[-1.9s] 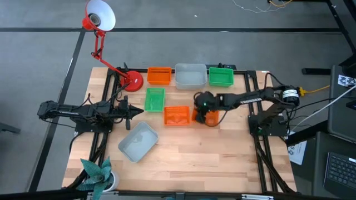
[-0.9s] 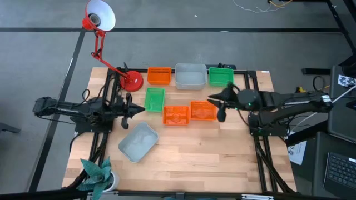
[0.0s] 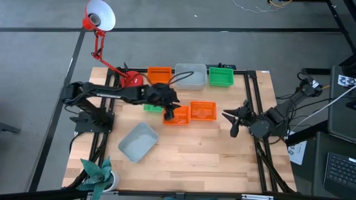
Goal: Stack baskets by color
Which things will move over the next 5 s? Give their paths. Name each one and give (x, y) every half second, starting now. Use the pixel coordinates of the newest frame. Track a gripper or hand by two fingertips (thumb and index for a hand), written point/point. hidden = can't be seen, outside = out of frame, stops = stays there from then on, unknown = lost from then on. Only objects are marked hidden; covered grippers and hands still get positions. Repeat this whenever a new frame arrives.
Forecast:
orange perforated basket: (176, 115) (176, 115) (176, 115) (176, 113) (172, 101) (157, 64) (156, 65) (157, 70) (160, 74) stops
hand on the left: outside outside outside outside outside (128, 192)/(123, 186) outside outside outside outside (144, 177)/(139, 164)
robot's left gripper: (180, 102)/(181, 106) (179, 105)/(179, 109) (178, 106)/(178, 110) (178, 110)/(178, 110) (170, 89)/(170, 89) (155, 57)/(155, 57) (153, 58)/(153, 58) (158, 66)/(158, 66) (162, 67)/(162, 67) (161, 64)/(161, 66) (164, 59)/(165, 62)
robot's right gripper: (222, 114)/(223, 111) (220, 119)/(221, 116) (219, 121)/(220, 118) (219, 121)/(220, 118) (219, 122)/(220, 119) (219, 122)/(219, 119) (219, 122)/(219, 119) (218, 124)/(219, 121) (218, 125)/(219, 122) (218, 127)/(219, 124) (219, 129)/(219, 126)

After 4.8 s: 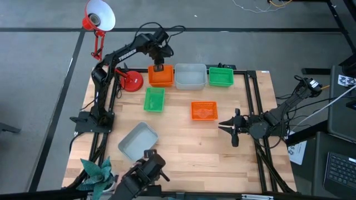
hand on the left: (141, 176)/(136, 164) (146, 179)/(142, 165) (147, 181)/(142, 167) (149, 184)/(144, 171) outside outside outside outside outside outside outside
robot's left gripper: (163, 60)/(163, 62) (164, 60)/(165, 63) (164, 59)/(165, 62) (170, 55)/(171, 57) (175, 95)/(175, 97) (169, 90)/(170, 91) (164, 84)/(164, 84) (165, 87)/(165, 88) (193, 107)/(194, 109) (204, 115)/(204, 120) (202, 116)/(202, 120)
robot's right gripper: (218, 127)/(219, 124) (219, 131)/(219, 128) (219, 131)/(219, 128) (219, 131)/(219, 128) (221, 114)/(222, 111) (221, 115)/(222, 112) (221, 115)/(222, 112) (220, 118)/(221, 115) (228, 102)/(230, 99) (238, 89)/(241, 86) (238, 89)/(241, 86)

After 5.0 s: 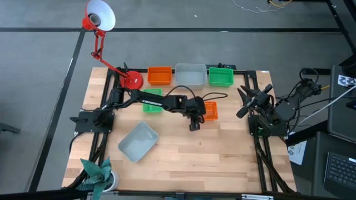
orange perforated basket: (204, 111) (197, 107) (178, 90) (160, 70) (159, 69) (160, 72) stops
green plastic basket: (152, 101) (152, 101) (152, 101) (152, 101) (152, 101) (152, 101) (152, 101) (152, 101) (152, 101) (170, 98) (188, 102)
robot's left gripper: (202, 116)/(202, 120) (199, 121)/(199, 122) (167, 91)/(167, 91) (156, 74)/(156, 74) (157, 75)/(157, 75) (160, 78)/(160, 78) (160, 76)/(160, 78) (158, 77)/(159, 80) (135, 95)/(136, 98) (163, 101)/(164, 103) (164, 103)/(165, 104)
robot's right gripper: (238, 89)/(241, 86) (238, 89)/(240, 86) (235, 92)/(238, 89) (235, 93)/(237, 90) (235, 93)/(237, 90) (235, 93)/(237, 90) (233, 95)/(236, 92) stops

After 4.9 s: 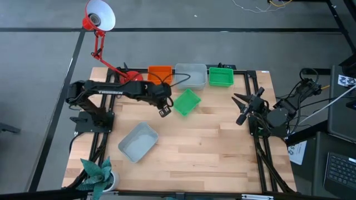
green plastic basket: (186, 102) (193, 101) (202, 101) (202, 101) (202, 101) (202, 101) (202, 101) (202, 101) (205, 100) (209, 100) (212, 101)
gray plastic basket: (138, 142) (138, 142) (138, 142) (138, 142) (138, 142) (152, 127) (165, 113) (166, 111) (174, 104) (179, 104) (182, 104)
robot's left gripper: (165, 101)/(166, 102) (176, 104)/(177, 105) (170, 106)/(170, 106) (147, 118)/(147, 118) (138, 140)/(138, 140) (160, 119)/(160, 119) (179, 102)/(179, 102) (172, 115)/(172, 115) (181, 105)/(181, 105) (203, 109)/(203, 109) (183, 112)/(183, 112)
robot's right gripper: (232, 97)/(234, 94) (231, 99)/(233, 95) (231, 99)/(233, 95) (231, 99)/(233, 95) (228, 106)/(229, 102) (228, 106)/(229, 102) (227, 107)/(229, 104) (227, 109)/(228, 105) stops

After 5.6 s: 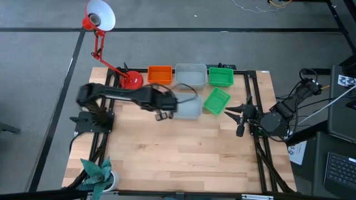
green plastic basket: (217, 101) (217, 101) (217, 101) (217, 101) (217, 101) (217, 101) (217, 101) (217, 101) (220, 102) (224, 102) (227, 95)
robot's left gripper: (161, 100)/(161, 100) (147, 108)/(147, 108) (143, 109)/(143, 109) (142, 115)/(142, 115) stops
robot's right gripper: (224, 112)/(225, 109) (224, 111)/(226, 108) (224, 111)/(225, 107) (216, 109)/(217, 106) (215, 106)/(217, 102) (213, 118)/(215, 111) (219, 121)/(219, 114) (220, 116)/(220, 110) (220, 117)/(221, 113) (218, 116)/(218, 115) (215, 105)/(215, 105)

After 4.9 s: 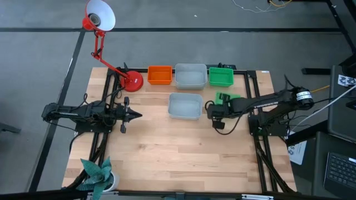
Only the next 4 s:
green plastic basket: (228, 103) (227, 66) (225, 71) (224, 72) (223, 74) stops
robot's right gripper: (216, 111)/(216, 111) (213, 76)/(213, 76) (214, 74)/(214, 74) (212, 78)/(212, 78) (212, 80)/(212, 79) (217, 81)/(218, 78) (217, 85)/(218, 83) (216, 110)/(217, 109) (191, 136)/(189, 135)

